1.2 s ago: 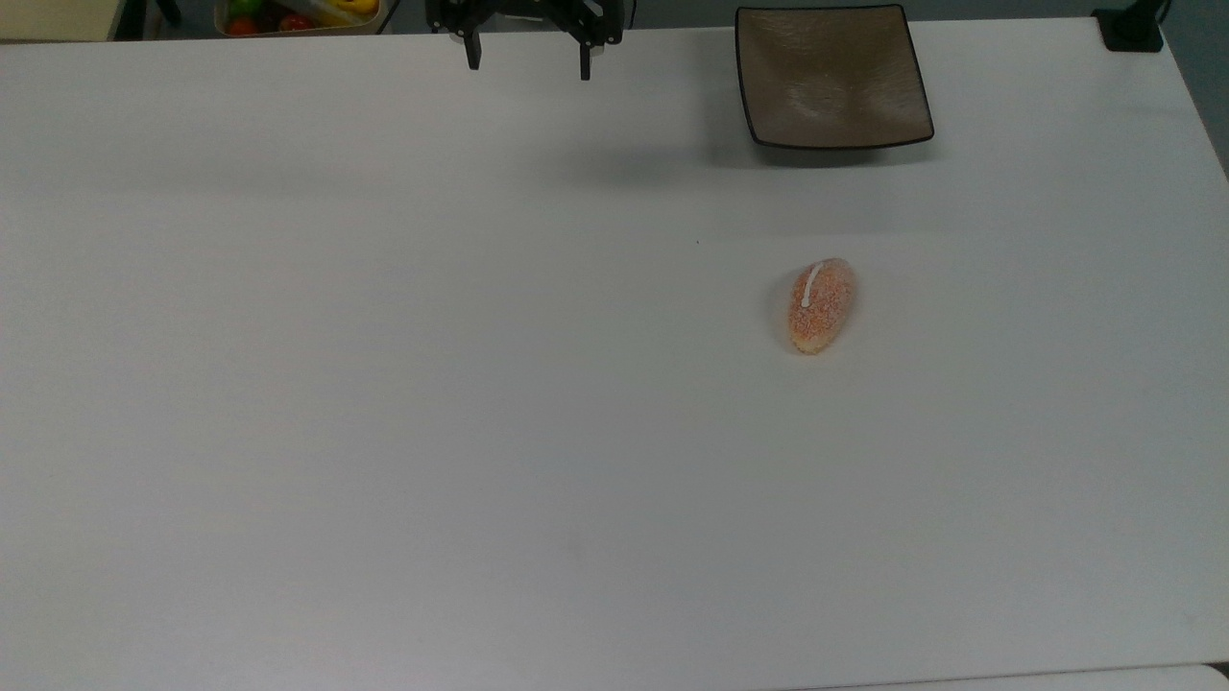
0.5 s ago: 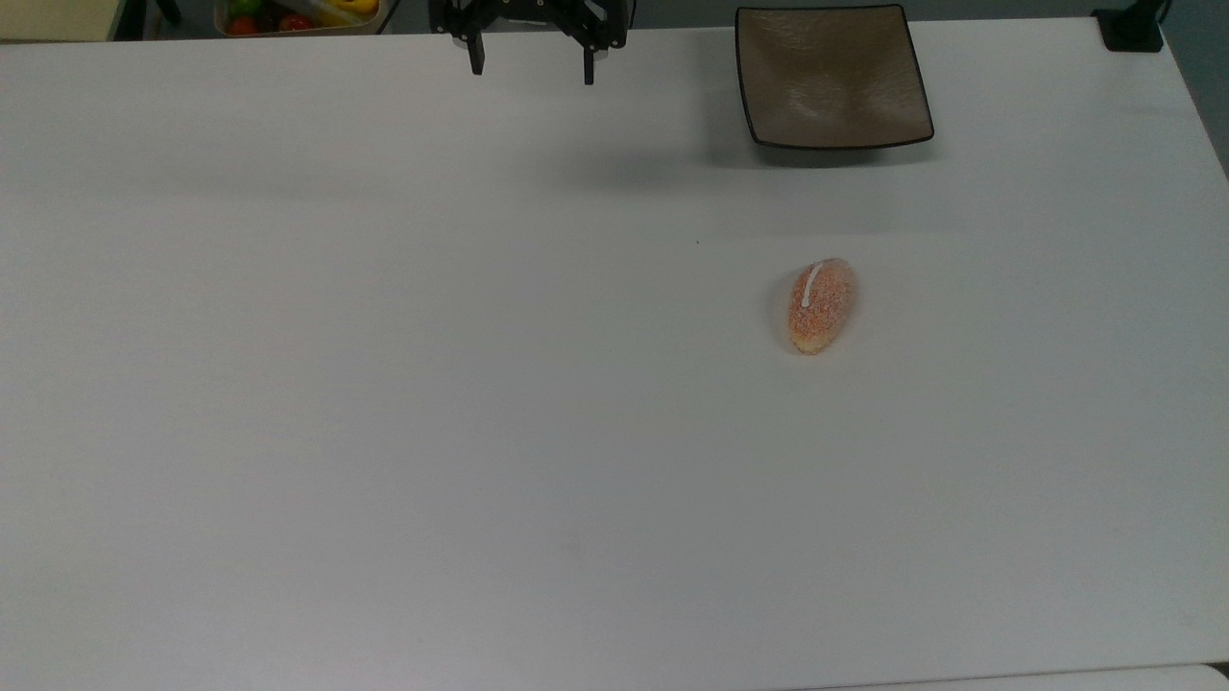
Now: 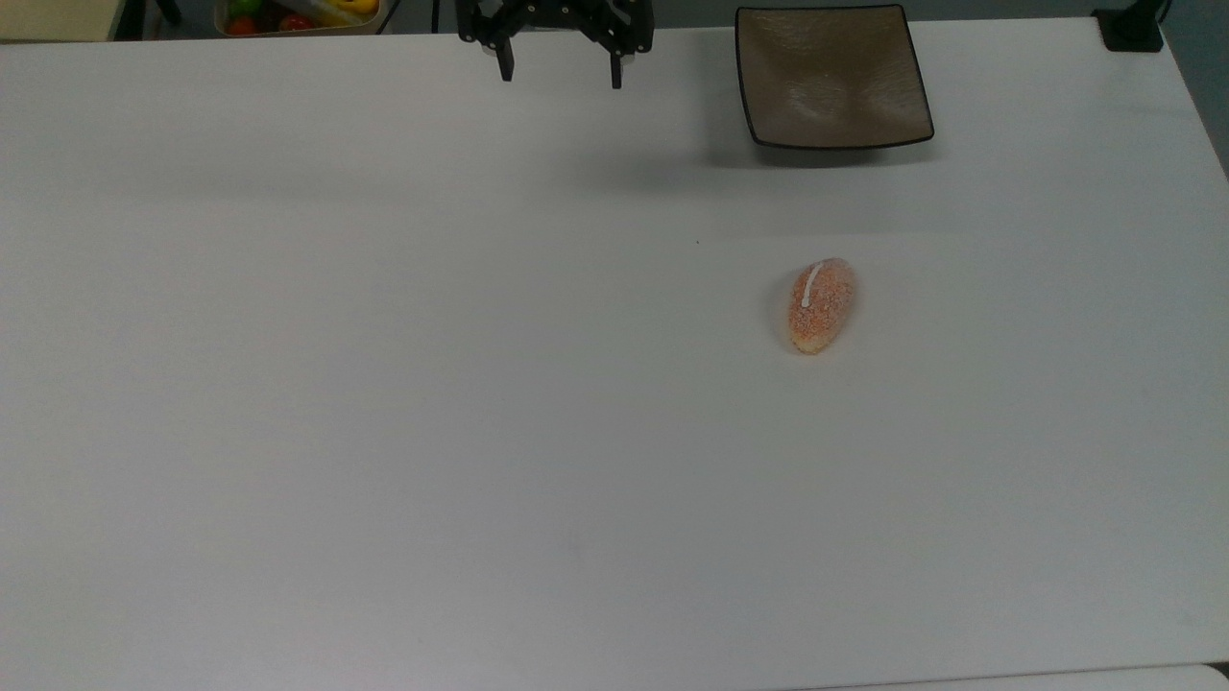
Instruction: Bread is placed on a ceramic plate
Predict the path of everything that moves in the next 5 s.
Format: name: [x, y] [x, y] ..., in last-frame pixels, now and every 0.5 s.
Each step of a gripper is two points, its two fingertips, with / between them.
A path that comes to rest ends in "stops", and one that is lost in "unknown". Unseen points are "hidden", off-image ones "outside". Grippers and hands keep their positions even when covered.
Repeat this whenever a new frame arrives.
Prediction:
oval bread roll: [822, 305] [822, 305] [822, 305] [822, 305] [820, 305] [813, 307] [823, 274] [833, 160] [846, 84] [841, 71] [830, 78]
black two-finger gripper: [507, 81]/[616, 88] [635, 139]/[739, 158] [736, 198]/[830, 222] [770, 253]/[860, 280] [773, 283]/[852, 310] [791, 299]/[837, 316] [800, 267]/[848, 283] [806, 156]/[858, 161] [820, 82]/[871, 75] [816, 70]/[866, 60] [808, 70]/[873, 64]

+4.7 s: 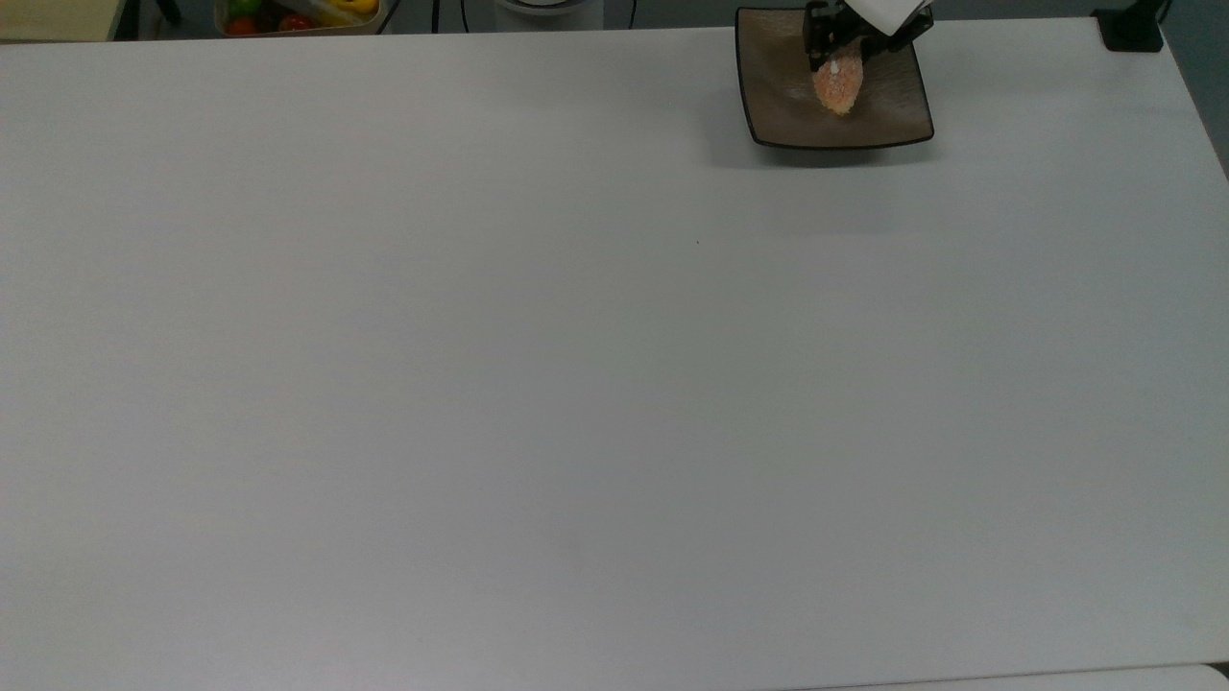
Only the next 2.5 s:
black two-finger gripper: [812, 71]/[862, 61] [805, 69]/[881, 65] [788, 71]/[874, 70] [702, 66]/[800, 69] [579, 62]/[685, 66] [507, 48]/[618, 48]

